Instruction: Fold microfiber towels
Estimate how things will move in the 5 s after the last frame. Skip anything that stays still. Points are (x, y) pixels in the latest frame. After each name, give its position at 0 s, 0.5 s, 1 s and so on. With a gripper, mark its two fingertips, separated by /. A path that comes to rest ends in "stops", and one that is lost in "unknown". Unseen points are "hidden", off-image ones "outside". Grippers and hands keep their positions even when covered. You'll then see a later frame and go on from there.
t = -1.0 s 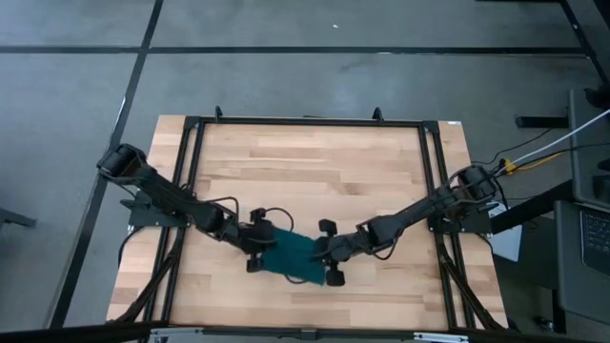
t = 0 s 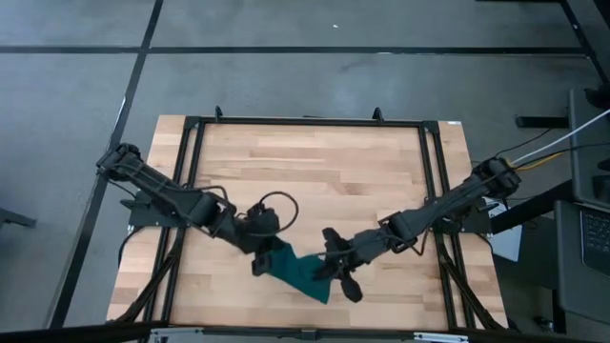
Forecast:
teal microfiber towel: (298, 272) (299, 261) (299, 250) (296, 245) (290, 244) (296, 215) (301, 191) (300, 189) (299, 189) (293, 202) (282, 211)
robot's left gripper: (283, 247)/(283, 247) (277, 273)/(277, 273) (289, 244)/(289, 245) (298, 210)/(298, 210) (273, 220)/(273, 220) (283, 187)/(287, 189) (275, 171)/(278, 174) (284, 187)/(288, 191) (291, 194)/(293, 196) (284, 200)/(284, 200) (266, 212)/(267, 214)
robot's right gripper: (314, 280)/(314, 280) (314, 307)/(314, 306) (311, 257)/(311, 256) (310, 228)/(310, 228) (310, 252)/(310, 252) (302, 201)/(303, 199) (314, 163)/(319, 162) (315, 179)/(317, 177) (321, 185)/(322, 183) (315, 201)/(317, 198) (316, 207)/(318, 205)

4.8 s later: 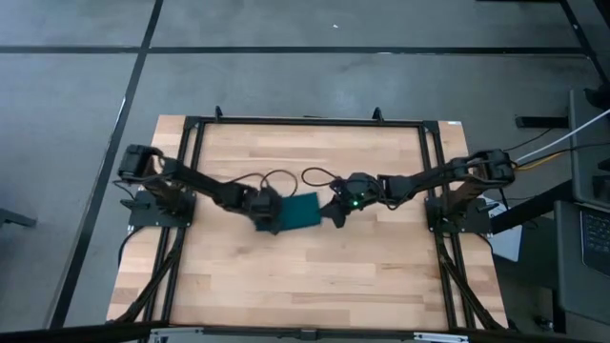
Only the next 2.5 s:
teal microfiber towel: (288, 212) (273, 210) stops
robot's left gripper: (273, 217)/(274, 218) (278, 205)/(281, 209) (267, 198)/(267, 202) (256, 186)/(256, 188) (254, 182)/(254, 184) (254, 179)/(254, 182)
robot's right gripper: (316, 213)/(317, 212) (317, 201)/(319, 197) (350, 202)/(346, 193) (376, 187)/(376, 183) stops

